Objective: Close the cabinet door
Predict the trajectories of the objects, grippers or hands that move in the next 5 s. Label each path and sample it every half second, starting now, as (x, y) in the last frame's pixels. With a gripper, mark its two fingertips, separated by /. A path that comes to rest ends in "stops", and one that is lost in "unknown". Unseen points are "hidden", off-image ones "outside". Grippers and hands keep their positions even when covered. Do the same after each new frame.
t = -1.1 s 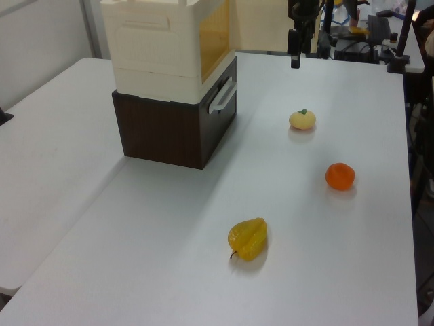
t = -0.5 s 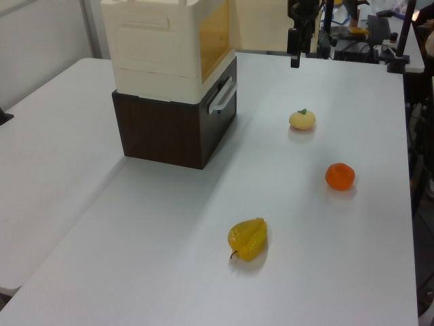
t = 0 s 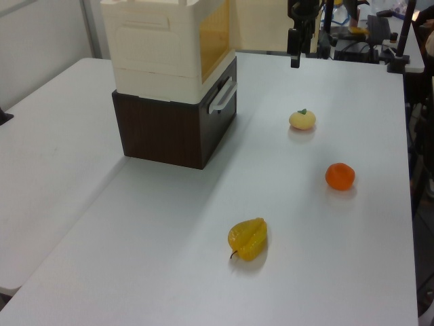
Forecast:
cream cabinet door: (277, 22) (277, 22) (277, 22) (277, 22) (277, 22) (277, 23) (277, 24) (265, 32) (236, 42) (221, 43) (218, 42)
gripper: (306, 55)/(296, 69) (302, 64)/(299, 69) (299, 62)/(299, 62) (296, 21)/(295, 21) outside outside (301, 1)/(300, 2) (280, 12)/(280, 12) (240, 31)/(240, 31) (224, 33)/(224, 33) (217, 25)/(217, 25)

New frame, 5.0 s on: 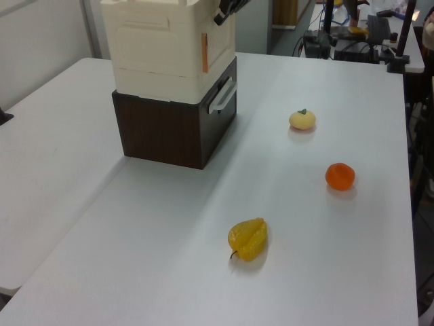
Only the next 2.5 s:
gripper: (217, 25)/(217, 25) (219, 30)/(219, 30) (260, 56)/(260, 57) (293, 63)/(293, 63) (298, 59)/(295, 63) (308, 52)/(301, 67)

